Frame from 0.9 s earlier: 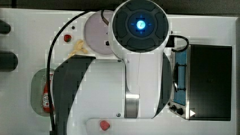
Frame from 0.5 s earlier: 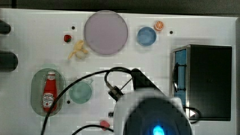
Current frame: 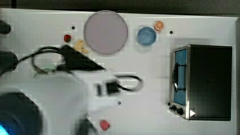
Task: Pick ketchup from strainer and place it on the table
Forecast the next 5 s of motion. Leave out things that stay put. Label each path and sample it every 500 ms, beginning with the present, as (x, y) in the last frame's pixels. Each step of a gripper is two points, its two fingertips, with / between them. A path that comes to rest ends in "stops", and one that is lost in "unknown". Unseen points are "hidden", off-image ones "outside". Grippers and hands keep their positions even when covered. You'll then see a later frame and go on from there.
red ketchup bottle: hidden (50, 93) (50, 93) (50, 93) (50, 93) (49, 91) (49, 90) (46, 83) hidden hidden hidden
gripper: (103, 90)/(77, 74) (58, 94)/(37, 90) (42, 95)/(21, 95) (49, 88)/(30, 87) (57, 97)/(41, 96) (55, 96)/(43, 95) (54, 97)/(42, 95) (45, 92)/(31, 89) (77, 72)/(63, 69) (137, 73)/(125, 67) (147, 83)/(136, 77)

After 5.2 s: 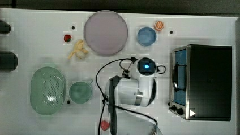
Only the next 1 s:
gripper: (139, 84)/(128, 79) (132, 85)/(120, 79) (137, 83)/(121, 75)

